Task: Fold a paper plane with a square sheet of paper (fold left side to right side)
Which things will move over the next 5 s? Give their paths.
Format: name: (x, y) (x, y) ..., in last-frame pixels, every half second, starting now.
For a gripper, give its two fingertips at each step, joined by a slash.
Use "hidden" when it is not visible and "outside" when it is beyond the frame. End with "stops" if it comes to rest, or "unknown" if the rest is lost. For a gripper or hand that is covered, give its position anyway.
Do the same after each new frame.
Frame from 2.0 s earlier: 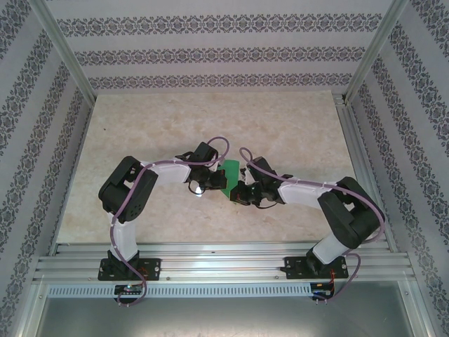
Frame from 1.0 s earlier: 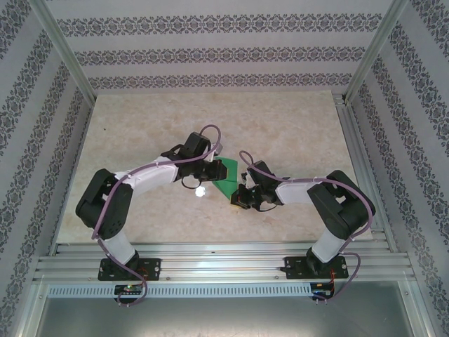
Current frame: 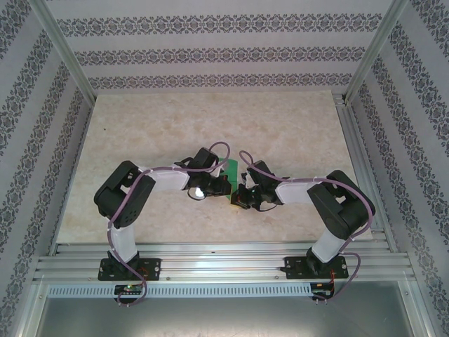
robot's left gripper: (231, 194)/(231, 194) (228, 194)/(228, 194) (218, 181)/(219, 181) (210, 172)/(211, 172) (227, 190)/(228, 190) (230, 194)/(230, 194) (223, 190)/(225, 190) (216, 179)/(217, 179) (198, 170)/(200, 170) (210, 172)/(212, 172) (222, 186)/(222, 186)
robot's right gripper: (231, 204)/(231, 204) (231, 204)/(231, 204) (231, 204)/(231, 204) (231, 204)/(231, 204) (231, 204)/(231, 204) (231, 204)/(231, 204) (231, 204)/(231, 204) (231, 204)/(231, 204) (231, 204)/(231, 204) (233, 193)/(237, 194) (232, 193)/(232, 193)

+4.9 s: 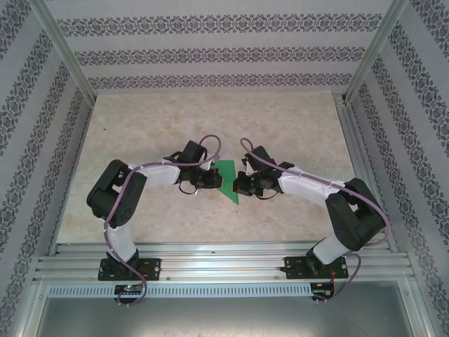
robot's left gripper: (222, 185)/(222, 185) (221, 186)/(221, 186) (221, 186)/(221, 186) (221, 187)/(221, 187) (221, 187)/(221, 187) (212, 167)/(220, 167) (199, 180)/(207, 176) (199, 179)/(207, 176) (204, 183)/(212, 180) (213, 185)/(219, 182) (216, 183)/(216, 183)
robot's right gripper: (234, 191)/(234, 191) (225, 193)/(225, 193) (225, 195)/(225, 195) (232, 199)/(232, 199) (239, 203)/(239, 203) (238, 184)/(243, 184) (229, 182)/(237, 182) (226, 183)/(230, 183) stops

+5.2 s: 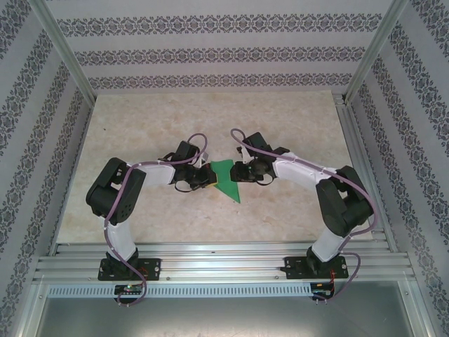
robot's left gripper: (217, 182)/(217, 182) (219, 178)/(220, 178) (220, 177)/(220, 177) (220, 177)/(220, 177) (214, 177)/(222, 173) (207, 174)/(210, 172) (213, 177)/(215, 175) stops
robot's right gripper: (232, 178)/(238, 179) (224, 188)/(230, 185) (224, 190)/(231, 187) (227, 188)/(229, 187) (229, 185)/(229, 185) (230, 184)/(230, 184) (228, 183)/(229, 183) (225, 182)/(229, 181) (221, 177)/(226, 175) (223, 173)/(223, 173) (226, 172)/(226, 172)

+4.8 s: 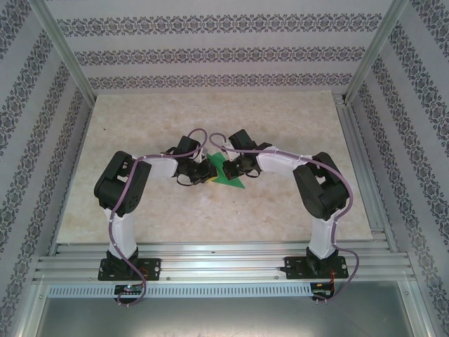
green paper sheet: (222, 170) (222, 169) (221, 175) (220, 184) (218, 189) stops
robot's left gripper: (216, 178)/(217, 177) (215, 178)/(217, 177) (212, 168)/(218, 165) (197, 181)/(200, 179) (208, 190)/(209, 189) (215, 189)/(216, 188) stops
robot's right gripper: (226, 173)/(226, 173) (227, 171)/(227, 171) (227, 171)/(227, 171) (220, 188)/(221, 188) (216, 192)/(217, 192) (217, 192)/(221, 192) (216, 184)/(220, 184) (219, 185)/(222, 185) (222, 179)/(222, 179) (219, 182)/(223, 182) (222, 182)/(227, 182)

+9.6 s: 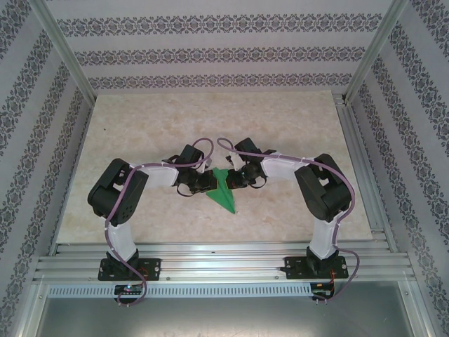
robot's left gripper: (216, 189)/(217, 189) (216, 189)/(217, 189) (216, 189)/(217, 189) (216, 189)/(217, 189) (216, 189)/(217, 189) (211, 187)/(214, 186) (218, 180)/(219, 180) (225, 175)/(226, 175) (224, 180)/(224, 180) stops

